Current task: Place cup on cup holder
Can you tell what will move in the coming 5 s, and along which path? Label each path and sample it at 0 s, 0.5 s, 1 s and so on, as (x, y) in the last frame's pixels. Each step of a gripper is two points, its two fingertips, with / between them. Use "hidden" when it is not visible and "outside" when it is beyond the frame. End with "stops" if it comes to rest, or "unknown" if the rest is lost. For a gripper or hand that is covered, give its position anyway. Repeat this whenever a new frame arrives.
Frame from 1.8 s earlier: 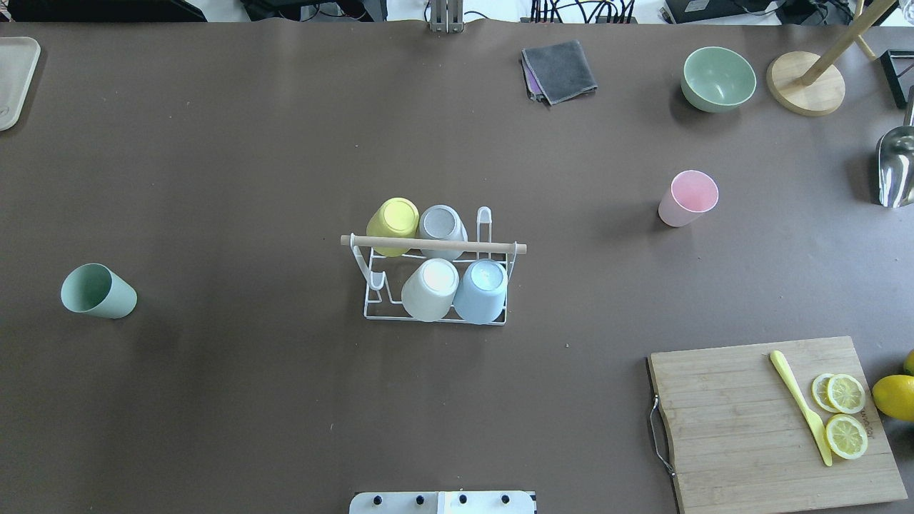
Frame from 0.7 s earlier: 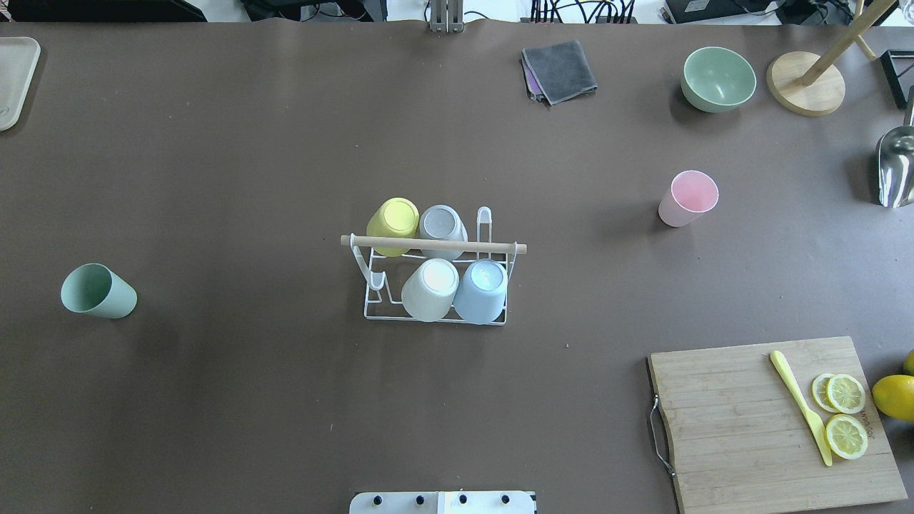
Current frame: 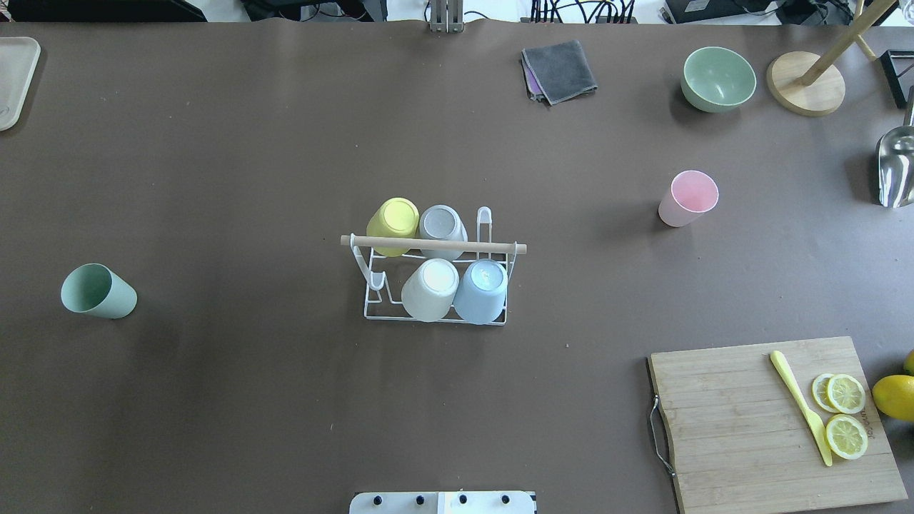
robot's left gripper: outside outside outside outside outside outside outside outside outside outside outside/(6, 204)
robot's right gripper: outside outside (878, 191)/outside (819, 175)/(863, 150) (790, 166)/(833, 139) (760, 162)/(798, 124) (714, 163)/(748, 122) (673, 160)/(704, 119) (642, 176)/(670, 136) (637, 198)/(655, 157) (644, 212)/(655, 170)

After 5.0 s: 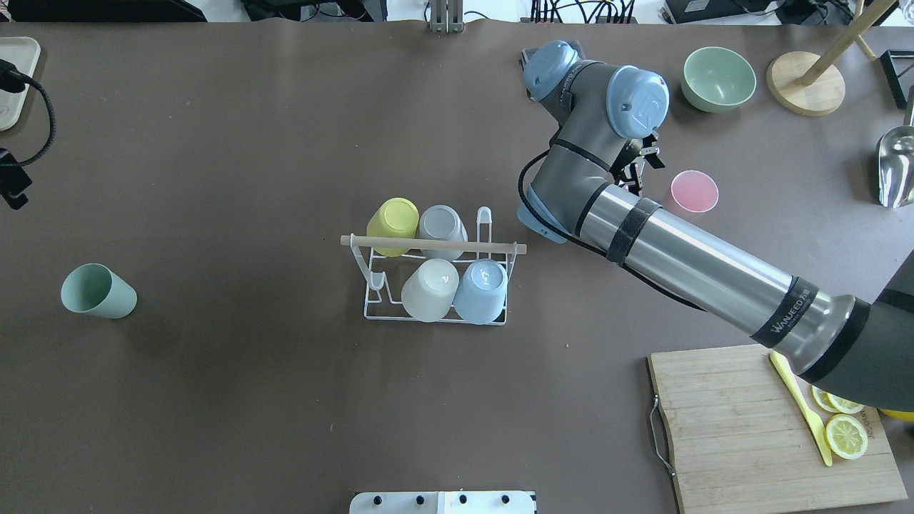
pink cup: (688, 198) (688, 198) (688, 198) (691, 198) (697, 198) (703, 197) (705, 197) (707, 197) (709, 197) stops
robot's left gripper: outside/(8, 205) (6, 176)/(60, 197) (34, 191)/(88, 207) (49, 216)/(102, 231) (67, 234)/(117, 247) (76, 240)/(128, 251) (82, 253)/(135, 263) (85, 267)/(138, 278) (81, 279)/(132, 291) stops
robot's right gripper: (644, 213)/(655, 170) (654, 220)/(661, 177) (666, 226)/(670, 183) (675, 230)/(678, 187) (682, 233)/(685, 190) (686, 234)/(689, 192) (689, 235)/(692, 192) (691, 234)/(693, 192) (694, 233)/(697, 191) (695, 231)/(697, 199) (699, 227)/(701, 195)

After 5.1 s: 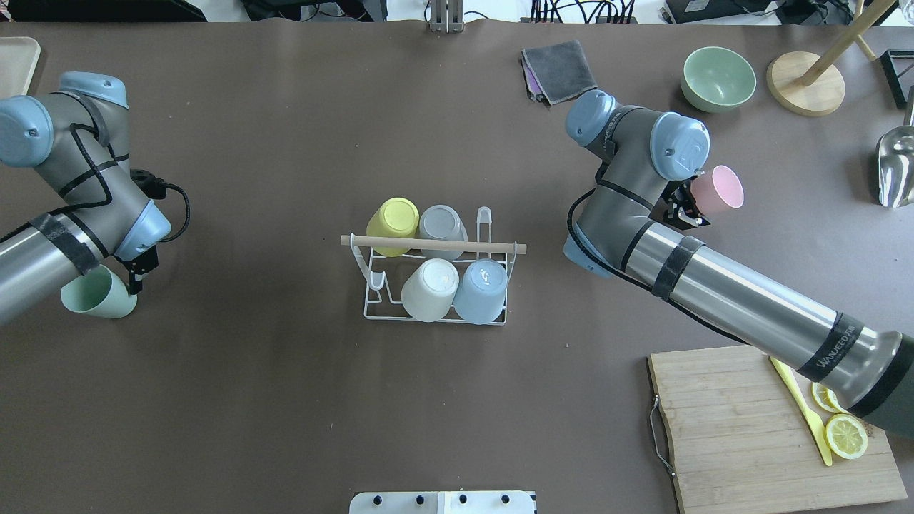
pink cup: (715, 191) (717, 188) hidden hidden (825, 127) (821, 128) (791, 129) (750, 121) (734, 112) (733, 95) (742, 79)
mint green cup: (99, 291) (99, 291) (99, 291) (99, 291) (99, 291) (99, 291) (98, 291) (94, 293) (79, 282) (52, 239) (60, 196)
robot's left gripper: (76, 283)/(128, 295) (79, 284)/(131, 295) (80, 287)/(132, 297) (82, 290)/(134, 300) (87, 292)/(139, 303) (85, 294)/(138, 305) (85, 297)/(134, 307) (88, 301)/(125, 309) (76, 295)/(112, 303) (44, 245)/(80, 258) (62, 195)/(94, 214)
robot's right gripper: (701, 223)/(703, 192) (710, 209)/(712, 176) (752, 172)/(758, 137) (803, 151)/(814, 118) (808, 153)/(823, 123) (777, 153)/(794, 124) (743, 150)/(755, 120) (711, 144)/(720, 113) (697, 138)/(701, 106) (702, 122)/(703, 88) (712, 104)/(711, 66)

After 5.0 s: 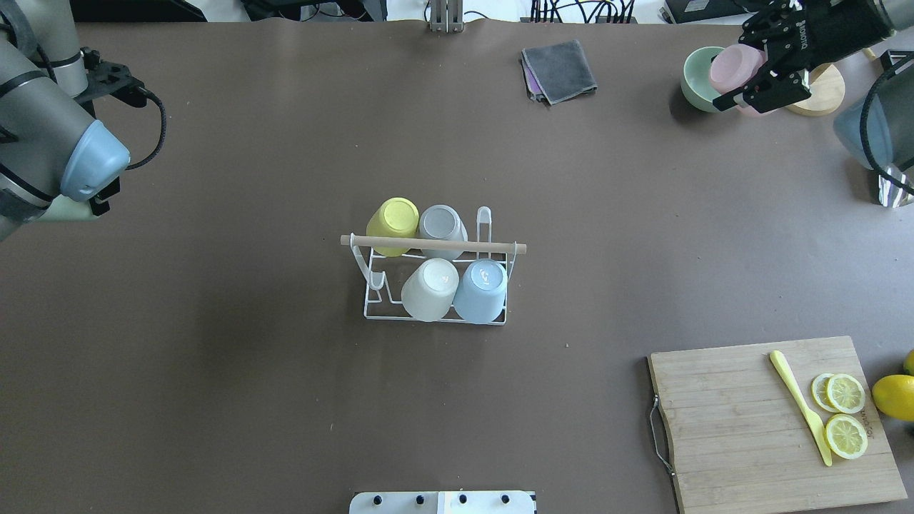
pink cup: (743, 79) (739, 61) (709, 43) (664, 51) (578, 96) (531, 130) (494, 177) (480, 195) (471, 194) stops
mint green cup: (60, 196) (92, 162) (156, 115) (203, 96) (265, 107) (297, 136) (333, 211) (356, 235) (368, 242) stops
robot's left gripper: (63, 194)/(95, 213) (105, 153)/(131, 177) (165, 97)/(190, 125) (207, 48)/(232, 78) (268, 63)/(294, 98) (302, 106)/(333, 141) (331, 179)/(367, 213) (355, 203)/(392, 237) (365, 210)/(402, 243) (368, 214)/(404, 246) (369, 216)/(404, 248)
robot's right gripper: (712, 104)/(711, 66) (706, 83)/(708, 42) (674, 50)/(685, 11) (609, 52)/(624, 19) (543, 88)/(558, 56) (482, 134)/(497, 99) (455, 184)/(470, 145) (442, 208)/(457, 170) (431, 200)/(447, 163) stops

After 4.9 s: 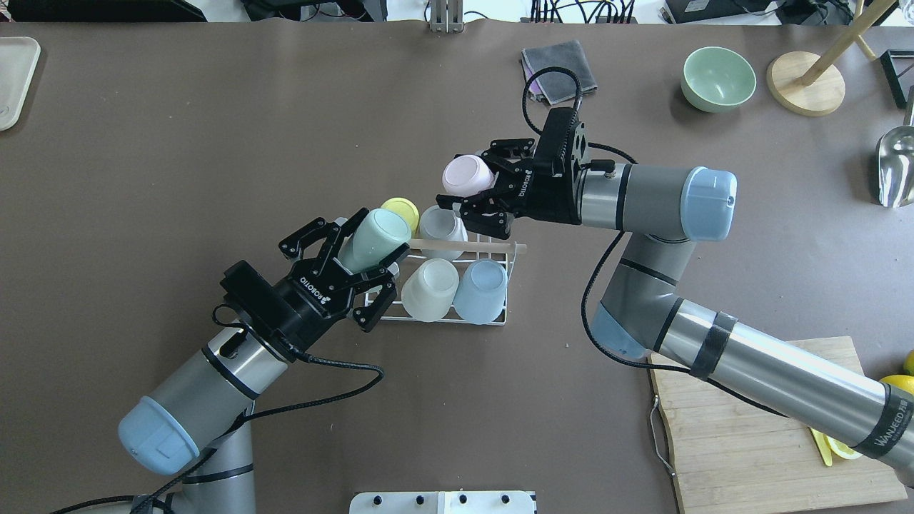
pink cup: (470, 191) (475, 188) (478, 187) (478, 189) (478, 191) (481, 204) (486, 224) stops
mint green cup: (371, 247) (373, 249) (371, 254) (374, 269) (377, 284) (378, 292) stops
robot's left gripper: (368, 216)/(404, 248) (370, 219)/(406, 250) (369, 222)/(403, 253) (370, 227)/(404, 257) (368, 227)/(403, 259) (354, 223)/(403, 268) (321, 163)/(377, 211) (271, 62)/(330, 116) (237, 57)/(286, 108) (190, 66)/(235, 110) (76, 125)/(130, 156)
robot's right gripper: (434, 197)/(450, 160) (439, 193)/(456, 156) (442, 193)/(458, 156) (442, 193)/(458, 156) (443, 197)/(459, 161) (442, 198)/(458, 162) (442, 206)/(464, 158) (441, 210)/(464, 160) (441, 211)/(463, 161) (439, 209)/(462, 160) (451, 198)/(475, 152)

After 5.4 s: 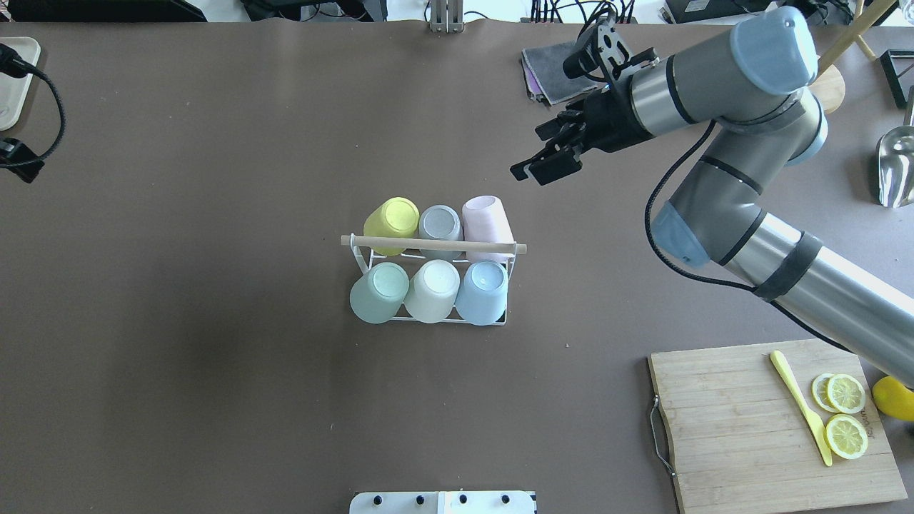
robot's left gripper: outside/(19, 177) outside outside outside outside outside outside outside stops
robot's right gripper: (510, 171)/(533, 134) (621, 148)/(650, 127) (727, 178)/(762, 159) (857, 194)/(899, 178) outside outside outside stops

